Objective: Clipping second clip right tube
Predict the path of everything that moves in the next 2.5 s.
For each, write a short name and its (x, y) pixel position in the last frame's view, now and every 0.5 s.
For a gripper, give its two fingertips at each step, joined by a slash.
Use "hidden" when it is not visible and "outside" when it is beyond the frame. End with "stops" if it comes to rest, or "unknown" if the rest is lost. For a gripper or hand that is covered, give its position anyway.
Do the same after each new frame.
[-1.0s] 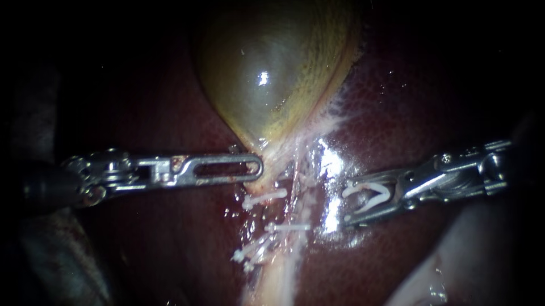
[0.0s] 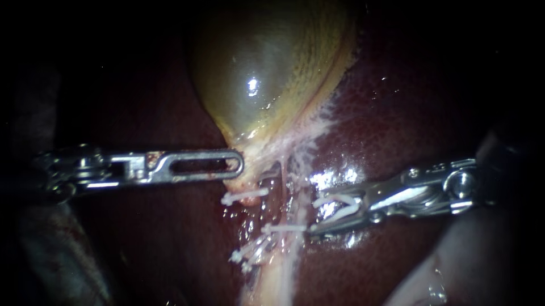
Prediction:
white surgical clip: (339, 207) (322, 211) (304, 214) (290, 216) (280, 216) (275, 218)
left gripper: (244, 162)/(241, 167) (238, 165)/(235, 171) (232, 169)/(230, 174) stops
right gripper: (316, 197)/(308, 232) (302, 199)/(292, 234) (288, 201)/(276, 236) (276, 204)/(262, 236) (264, 208)/(252, 233) (257, 215)/(251, 229)

